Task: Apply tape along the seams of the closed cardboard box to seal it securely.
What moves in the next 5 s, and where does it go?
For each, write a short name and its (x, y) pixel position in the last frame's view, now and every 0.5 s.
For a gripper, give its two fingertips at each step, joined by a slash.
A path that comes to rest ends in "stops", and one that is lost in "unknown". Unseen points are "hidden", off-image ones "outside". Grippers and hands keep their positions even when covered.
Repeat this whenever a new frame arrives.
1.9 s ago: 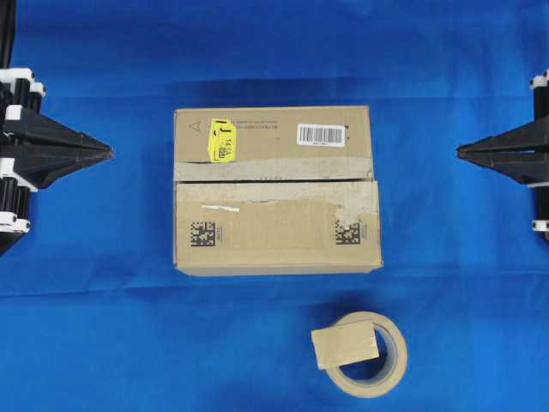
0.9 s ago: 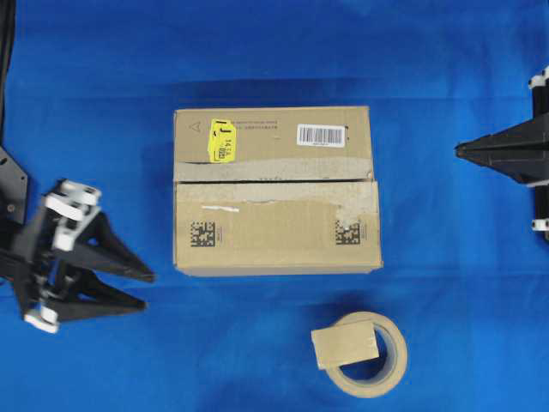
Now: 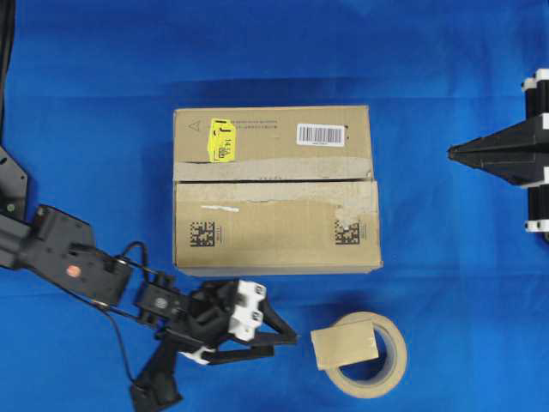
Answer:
piece of tan tape: (345, 344) (345, 344) (344, 344) (336, 348) (323, 303) (308, 244) (298, 181) (294, 176) (288, 173) (278, 179) (273, 180)
robot's left gripper: (297, 343)/(271, 358) (333, 352)/(306, 361) (319, 348)/(314, 349) (319, 348)/(317, 349) (308, 341)/(305, 342) (303, 282)/(301, 283) (289, 179)/(287, 180) (286, 169)/(284, 171) (276, 174)/(274, 176) (255, 175)/(253, 177) (244, 180)/(242, 182)
robot's right gripper: (467, 164)/(465, 144) (459, 167)/(457, 147) (457, 169)/(455, 150) (457, 170)/(455, 151) (456, 171)/(454, 152) (456, 171)/(455, 152) (455, 171)/(453, 152) (452, 170)/(450, 151) (447, 166)/(445, 147) (419, 166)/(418, 148) (340, 172)/(341, 141)

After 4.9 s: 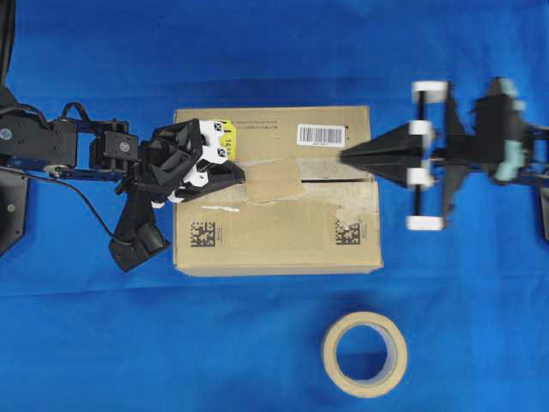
robot's left gripper: (245, 180)/(243, 182) (243, 181)/(241, 182) (241, 182)/(239, 183) (241, 182)/(239, 184) (255, 171)/(231, 188) (251, 173)/(224, 191) (250, 168)/(222, 188) (251, 147)/(245, 183) (261, 181)/(261, 185) (272, 175)/(272, 178) (241, 176)/(241, 179)
robot's right gripper: (356, 166)/(356, 146) (293, 183)/(297, 134) (274, 197)/(278, 152) (279, 197)/(284, 154) (283, 198)/(288, 155) (286, 199)/(292, 157) (291, 199)/(296, 157) (303, 173)/(305, 144) (276, 165)/(278, 149) (272, 173)/(274, 158) (289, 180)/(291, 166)

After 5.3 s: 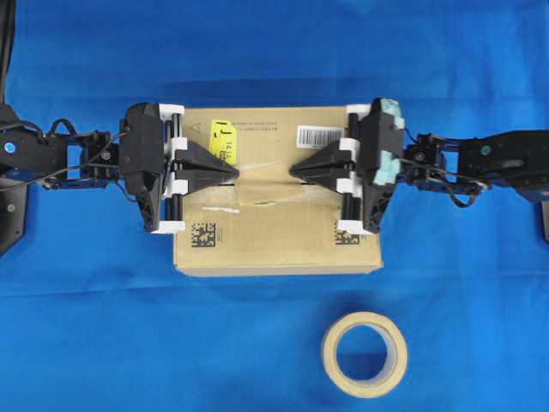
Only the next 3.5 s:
robot's left gripper: (229, 175)/(229, 178) (253, 194)/(252, 198) (269, 210)/(268, 214) (238, 207)/(238, 210) (219, 200)/(219, 203) (160, 176)/(159, 180) (88, 174)/(88, 178) (88, 186)/(87, 189)
robot's right gripper: (307, 180)/(309, 166) (295, 173)/(296, 158) (269, 194)/(271, 179) (296, 200)/(297, 186) (314, 202)/(315, 187) (374, 182)/(373, 165) (449, 187)/(446, 170) (455, 196)/(453, 181)

